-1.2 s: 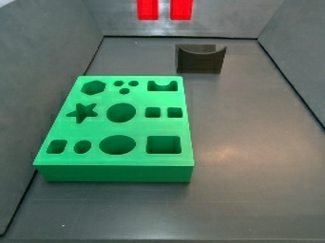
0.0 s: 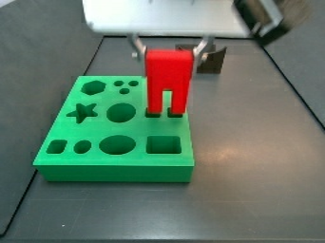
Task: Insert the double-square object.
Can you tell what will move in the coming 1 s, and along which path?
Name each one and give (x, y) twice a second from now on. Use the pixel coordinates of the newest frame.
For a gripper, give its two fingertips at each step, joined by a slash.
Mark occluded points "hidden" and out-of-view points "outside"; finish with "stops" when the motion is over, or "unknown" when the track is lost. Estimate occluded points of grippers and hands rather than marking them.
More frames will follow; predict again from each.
robot gripper: (144, 76)/(193, 78) (143, 83)/(190, 85) (145, 82)/(192, 84)

